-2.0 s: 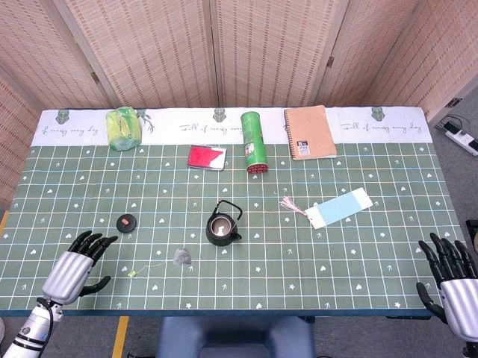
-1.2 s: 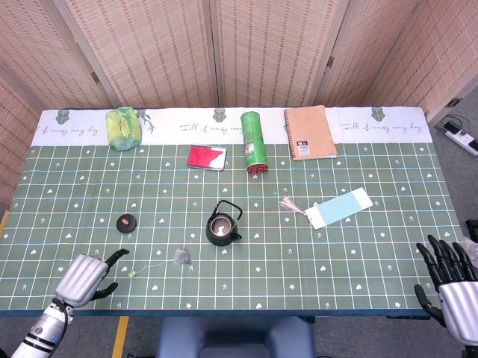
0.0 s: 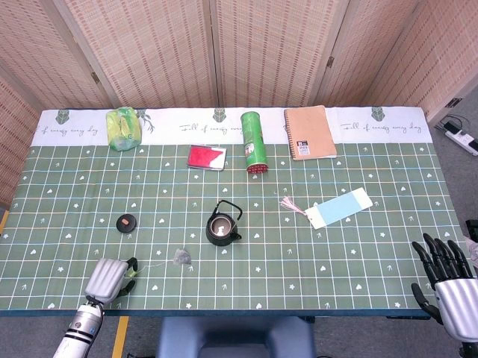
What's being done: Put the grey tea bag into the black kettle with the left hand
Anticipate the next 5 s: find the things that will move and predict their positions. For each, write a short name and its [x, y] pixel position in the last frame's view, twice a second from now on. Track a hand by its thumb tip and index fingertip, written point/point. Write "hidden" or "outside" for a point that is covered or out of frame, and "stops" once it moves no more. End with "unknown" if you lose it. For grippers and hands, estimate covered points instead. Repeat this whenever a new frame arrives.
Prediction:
grey tea bag: [181, 257] [181, 257] [181, 257] [181, 257] [181, 257] [181, 257] [181, 257] [176, 243] [176, 218] [194, 209] [214, 220]
left robot hand: [134, 282]/[135, 269] [133, 280]/[134, 270] [133, 277]/[133, 271] [131, 275]/[131, 271] [129, 271]/[129, 268] [127, 267]/[127, 263] [134, 248]/[134, 243] [151, 222]/[153, 216] [171, 203]/[174, 197] [195, 190]/[198, 184] [216, 194]/[219, 188]
right robot hand: [414, 284]/[413, 242] [414, 283]/[413, 242] [414, 283]/[412, 242] [412, 283]/[412, 241] [411, 283]/[409, 242] [410, 283]/[408, 242] [409, 284]/[408, 242] [410, 283]/[409, 241] [415, 281]/[415, 239] [421, 279]/[424, 237] [428, 281]/[430, 238]

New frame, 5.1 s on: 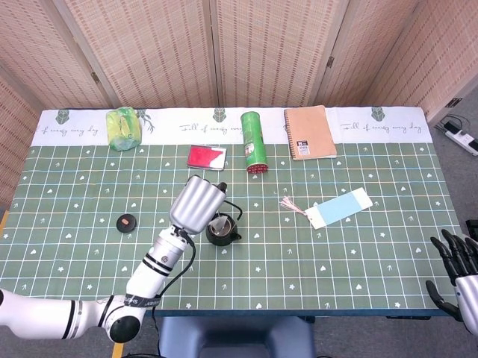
left robot hand: [220, 196]/[223, 189] [216, 202]/[218, 195] [222, 223]/[223, 218] [221, 251]/[222, 246] [212, 274]/[215, 266] [192, 274]/[199, 256] [183, 270]/[200, 231] [208, 268]/[221, 228] [214, 260]/[225, 223] [209, 261]/[222, 226] [206, 263]/[220, 229]
right robot hand: [429, 281]/[432, 238] [432, 282]/[438, 238] [432, 287]/[437, 244] [427, 295]/[429, 253] [420, 301]/[420, 259] [416, 297]/[413, 256] [415, 292]/[414, 250] [420, 289]/[420, 246] stops

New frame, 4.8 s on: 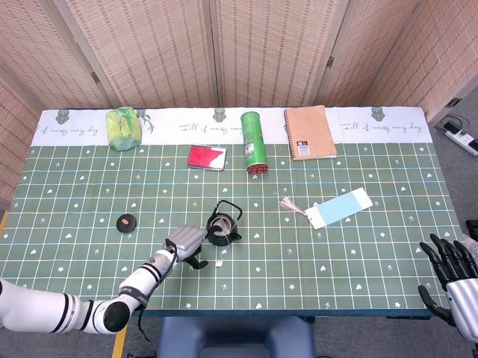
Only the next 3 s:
left robot hand: [207, 263]/[221, 229] [204, 263]/[218, 230] [204, 263]/[218, 231] [208, 261]/[221, 228] [198, 251]/[212, 214] [118, 257]/[121, 217] [73, 277]/[65, 233]

